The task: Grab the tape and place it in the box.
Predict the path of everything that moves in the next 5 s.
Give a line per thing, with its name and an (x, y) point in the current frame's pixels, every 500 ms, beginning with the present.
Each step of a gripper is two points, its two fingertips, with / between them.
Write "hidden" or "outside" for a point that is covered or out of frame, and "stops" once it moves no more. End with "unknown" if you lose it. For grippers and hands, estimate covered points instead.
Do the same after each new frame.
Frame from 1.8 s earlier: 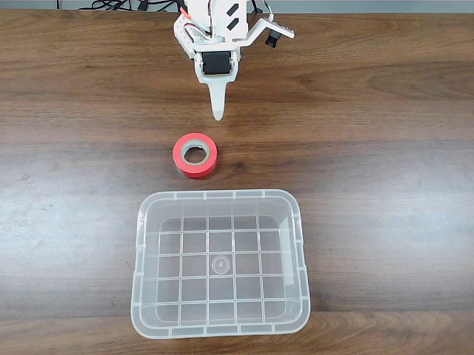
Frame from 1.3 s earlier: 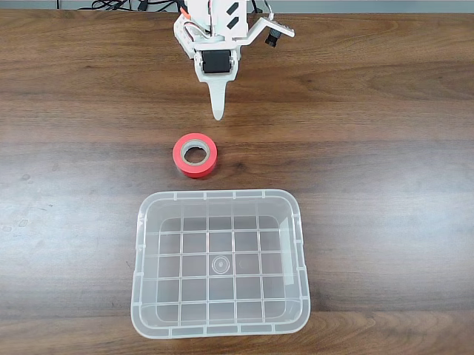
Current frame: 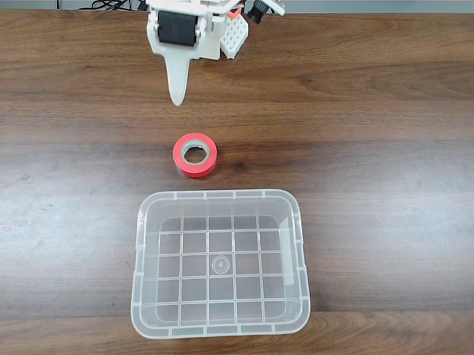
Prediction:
red tape roll: (195, 155) (195, 155) (195, 155) (195, 155) (195, 155) (196, 153) (196, 149) (199, 130) (202, 120) (218, 175) (230, 248)
gripper: (177, 108)/(177, 108) (184, 140)/(184, 140) (185, 143)/(184, 149) (196, 132)/(196, 148) (196, 140)/(196, 147) (196, 138)/(196, 141) (197, 135)/(197, 138) (195, 114)/(195, 118) (202, 105)/(202, 109) (210, 145)/(210, 149) (230, 233)/(231, 238)

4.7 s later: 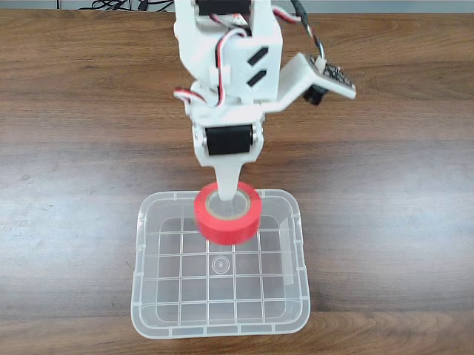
red tape roll: (227, 212) (232, 262) (236, 274) stops
gripper: (222, 190)/(223, 194) (229, 239)/(230, 245) (230, 242)/(232, 256) (228, 228)/(231, 242) (227, 166)/(227, 166) (219, 76)/(219, 76) (218, 106)/(218, 106) (218, 118)/(218, 118) stops

